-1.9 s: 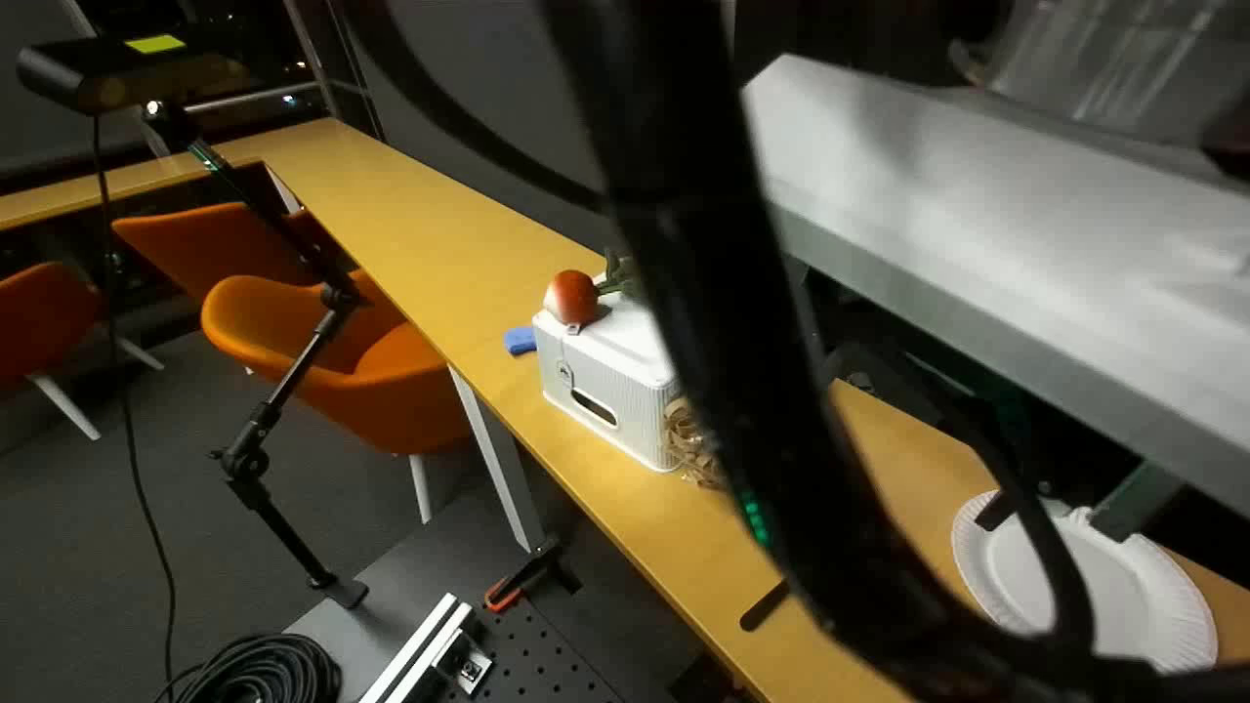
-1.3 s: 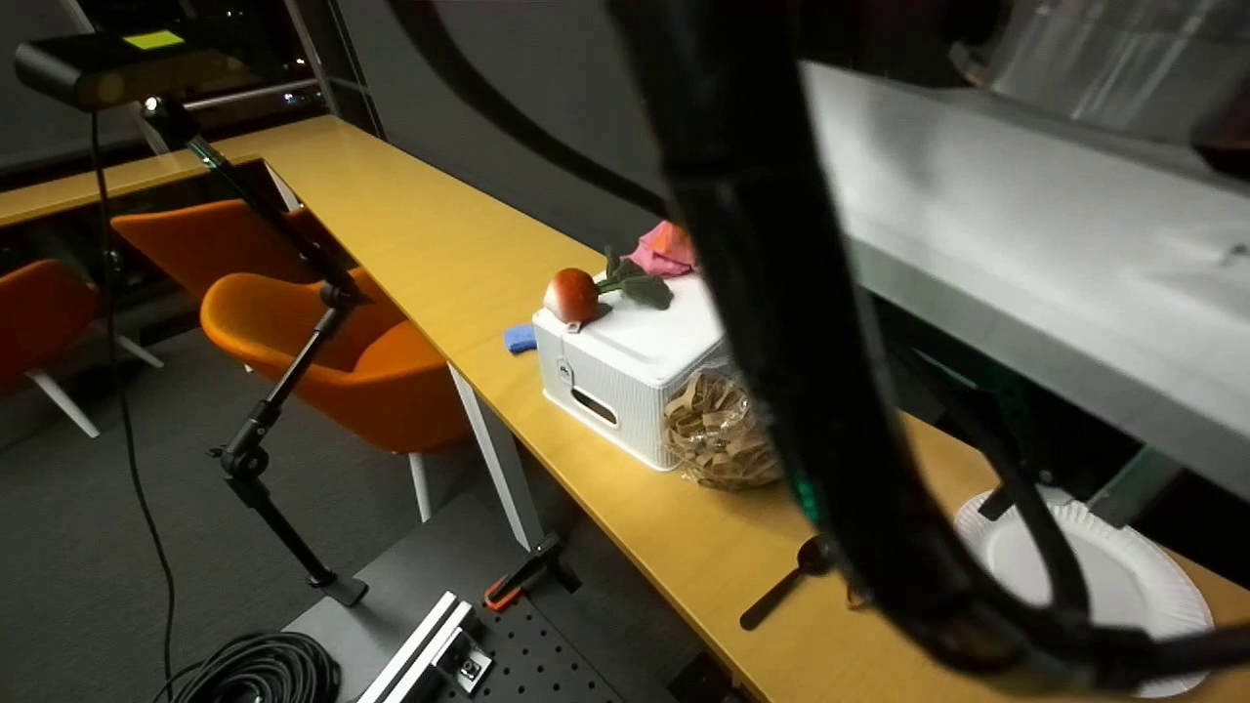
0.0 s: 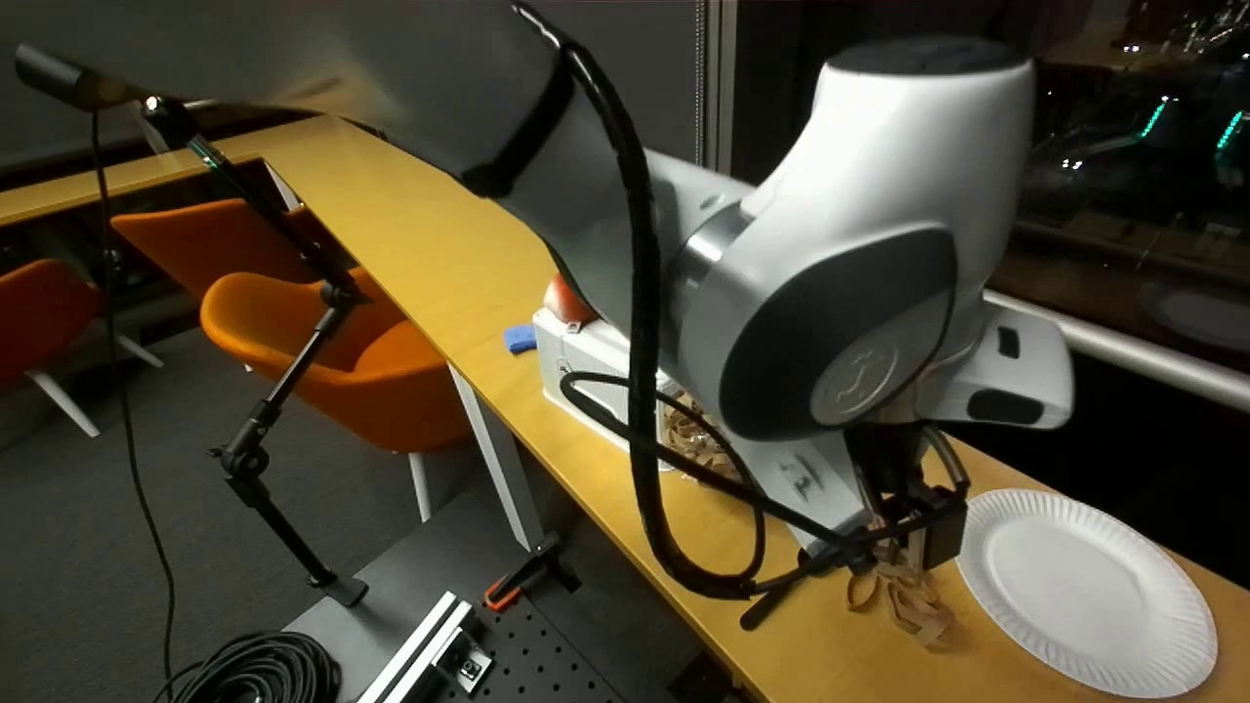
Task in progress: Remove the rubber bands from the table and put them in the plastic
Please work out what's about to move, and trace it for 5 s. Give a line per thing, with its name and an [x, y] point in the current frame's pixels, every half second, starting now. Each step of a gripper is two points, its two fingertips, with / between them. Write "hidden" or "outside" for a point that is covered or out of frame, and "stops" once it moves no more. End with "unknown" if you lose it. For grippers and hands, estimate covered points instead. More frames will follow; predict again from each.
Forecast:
bunch of tan rubber bands: [912, 596] [912, 596] [912, 596] [912, 596] [912, 596] [912, 596] [912, 596] hidden hidden hidden [938, 545]
gripper: [902, 557]/[829, 473] [864, 564]/[801, 498] [916, 550]/[851, 492] [925, 597]/[862, 531] [932, 622]/[870, 553] [901, 583]/[847, 522] [929, 608]/[872, 541] [943, 635]/[884, 563] [928, 627]/[892, 582] [910, 602]/[907, 598] [903, 565]/[900, 561]

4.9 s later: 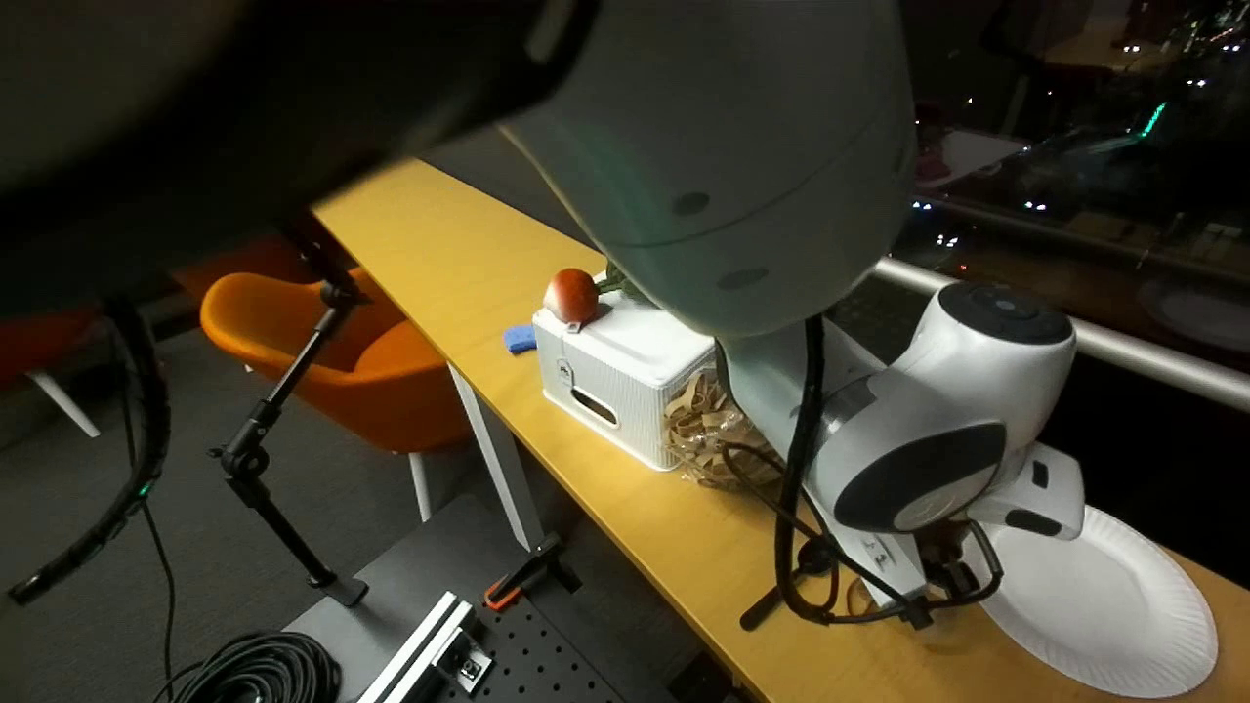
bunch of tan rubber bands: [941, 562] [919, 434] [848, 400] [773, 372] [715, 357] [716, 376] [739, 390] [752, 402] [732, 398] [733, 400] [766, 406]
gripper: [901, 576]/[898, 572] [857, 456]/[853, 453] [764, 370]/[760, 367] [723, 369]/[720, 366] [695, 363]/[692, 360] [694, 392]/[690, 390] [726, 417]/[722, 415] [746, 423]/[743, 421] [723, 414]/[720, 412] [727, 419]/[724, 417] [768, 430]/[765, 428]

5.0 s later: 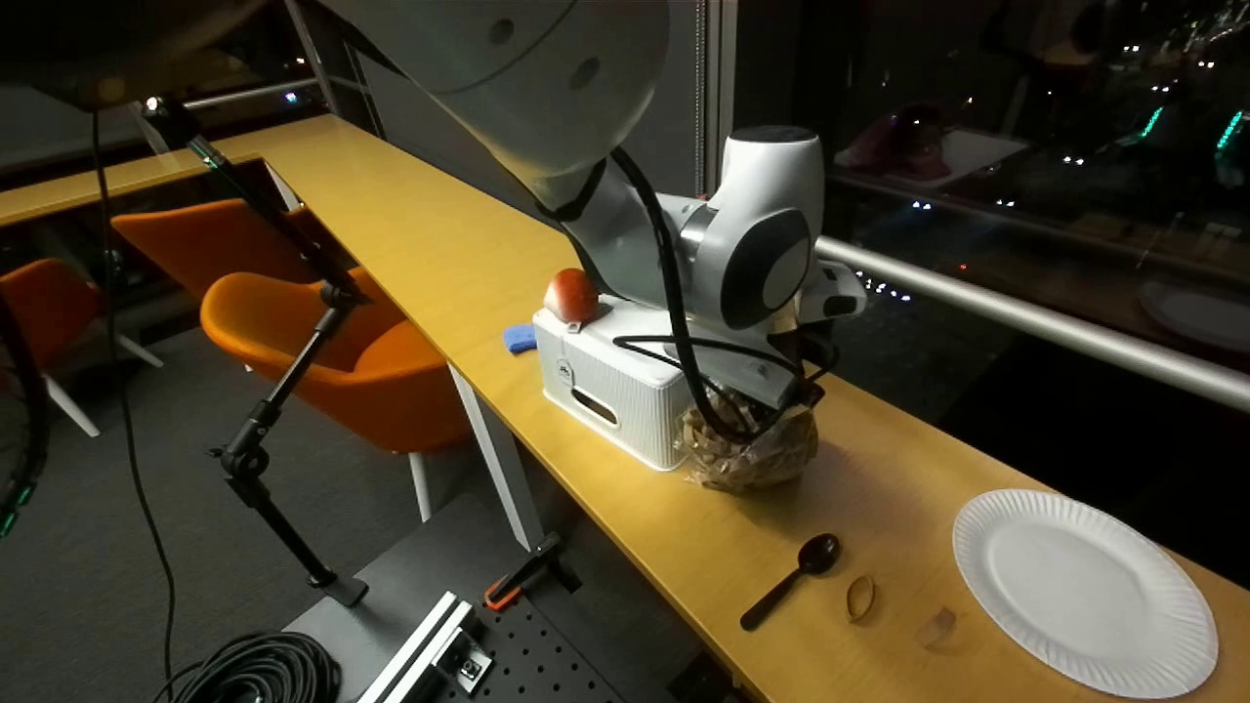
bunch of tan rubber bands: [766, 406] [779, 402] [785, 399] [793, 397] [793, 392] [786, 384] [776, 377] [759, 376] [748, 387] hidden hidden
gripper: [768, 430]/[765, 428] [801, 418]/[791, 414] [811, 416]/[767, 395] [828, 410]/[766, 375] [818, 404]/[758, 367] [812, 385]/[750, 349] [787, 376]/[726, 339] [757, 363]/[696, 322] [736, 393]/[677, 350] [723, 412]/[666, 371] [704, 406]/[678, 388]

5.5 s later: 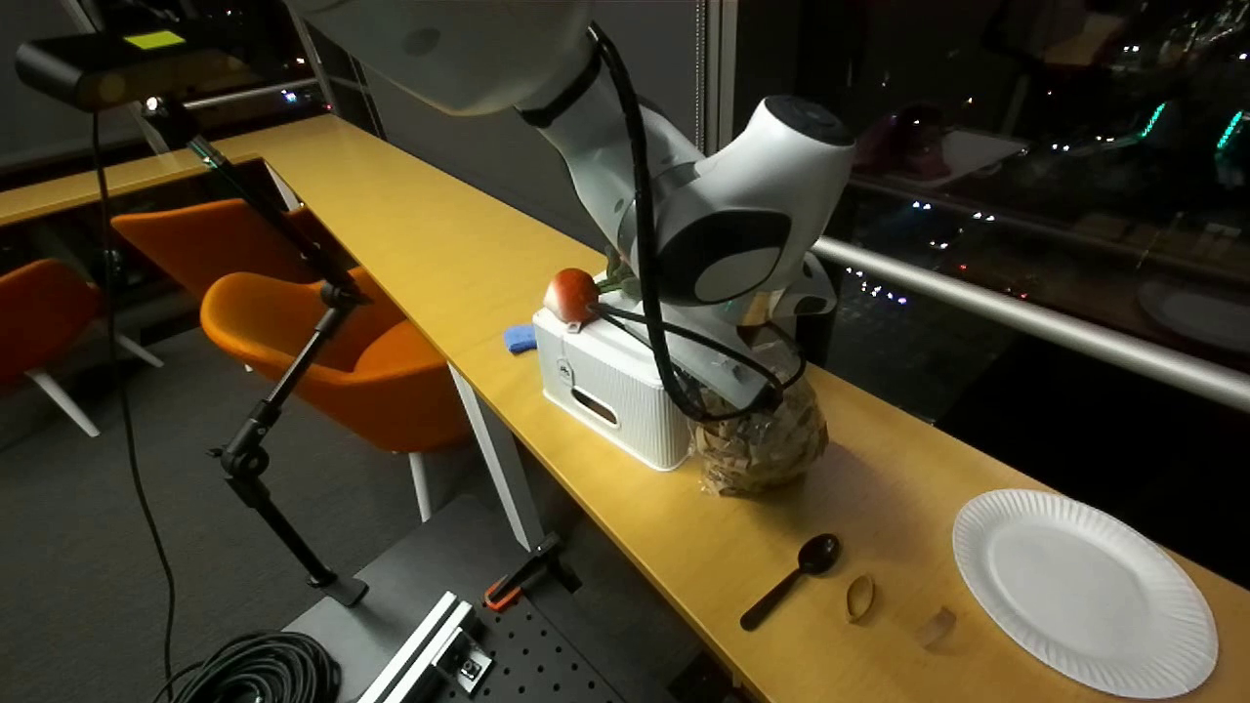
bunch of tan rubber bands: hidden hidden [750, 379] [748, 364] [746, 350] [744, 358] [744, 362] hidden hidden hidden hidden
clear plastic bag of rubber bands: [760, 424] [761, 419] [758, 406] [756, 396] stops
gripper: [693, 397]/[692, 396] [700, 385]/[699, 385] [703, 351]/[703, 350] [704, 316]/[703, 315] [715, 298]/[714, 298] [726, 304]/[701, 293] [753, 318]/[692, 291] [842, 374]/[767, 336] [942, 525]/[854, 466] [959, 601]/[879, 537] [909, 580]/[843, 522]

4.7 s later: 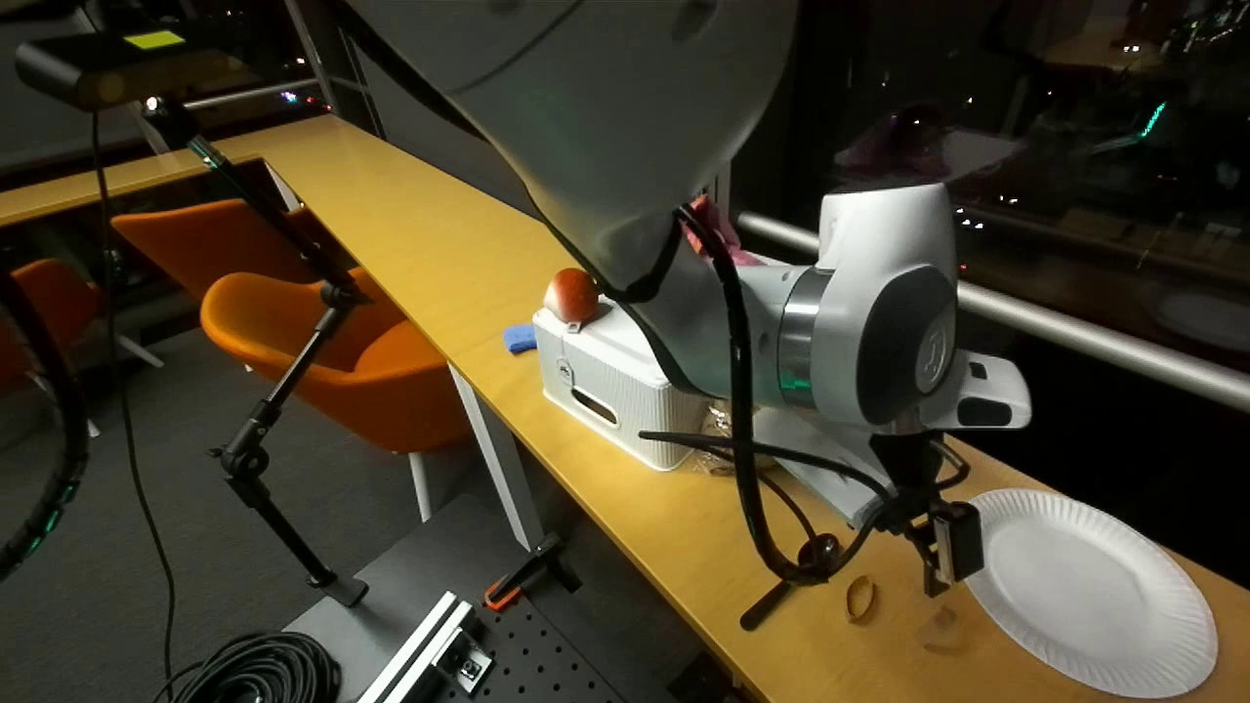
black plastic spoon: [793, 580] [793, 580] [793, 580] [795, 582] [804, 591] [810, 589] [815, 585] [807, 565] [801, 551] stops
gripper: [937, 590]/[863, 530] [900, 586]/[837, 527] [880, 629]/[821, 563] [882, 641]/[826, 574] [879, 626]/[842, 583] [866, 601]/[861, 596] [854, 574]/[850, 569] [823, 521]/[819, 517] [834, 514]/[830, 510] [897, 569]/[892, 564] [931, 611]/[918, 598]

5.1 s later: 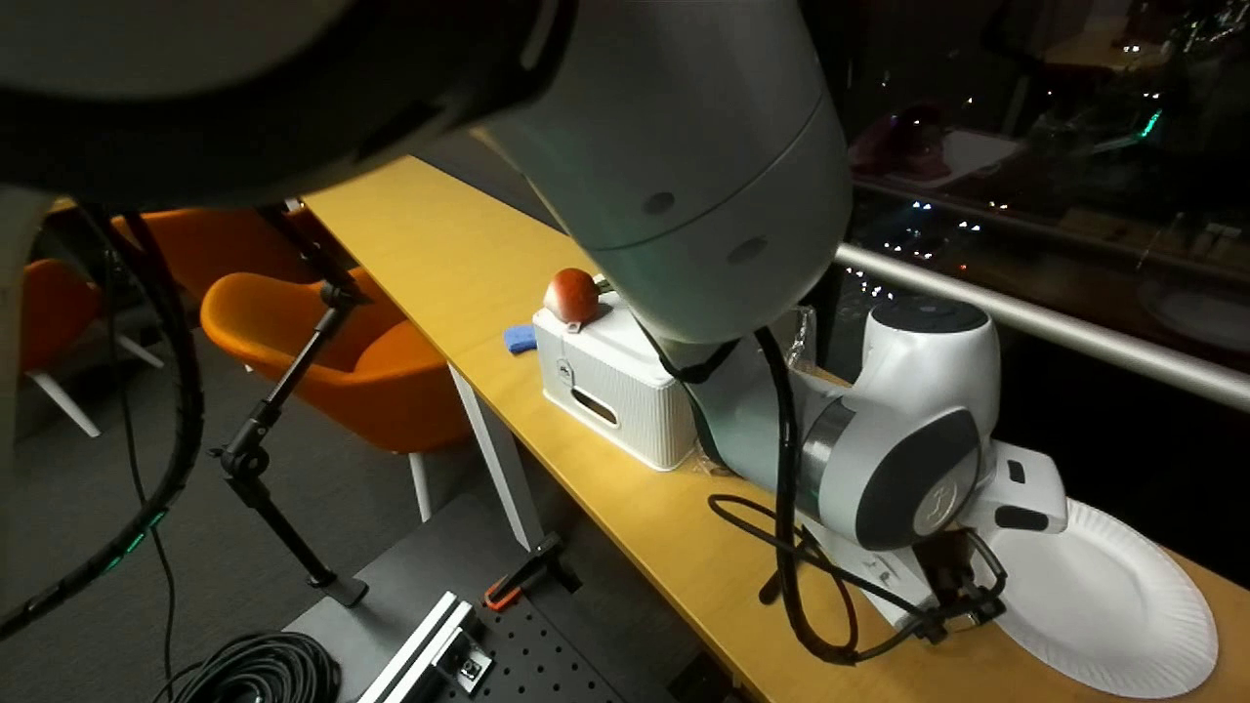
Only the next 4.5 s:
tan rubber band loop: hidden hidden hidden hidden hidden [904, 404] [783, 317] [767, 309] [768, 315] [770, 320]
folded tan rubber band: hidden hidden hidden hidden [939, 564] [917, 413] [791, 312] [775, 303] [777, 308] [779, 312]
gripper: [938, 627]/[915, 604] [968, 674]/[905, 609] [946, 665]/[914, 632] [927, 639]/[925, 637] [914, 571]/[912, 570] [899, 423]/[897, 422] [766, 313]/[765, 312] [774, 347]/[772, 346] [779, 358]/[744, 344] [765, 332]/[699, 306]

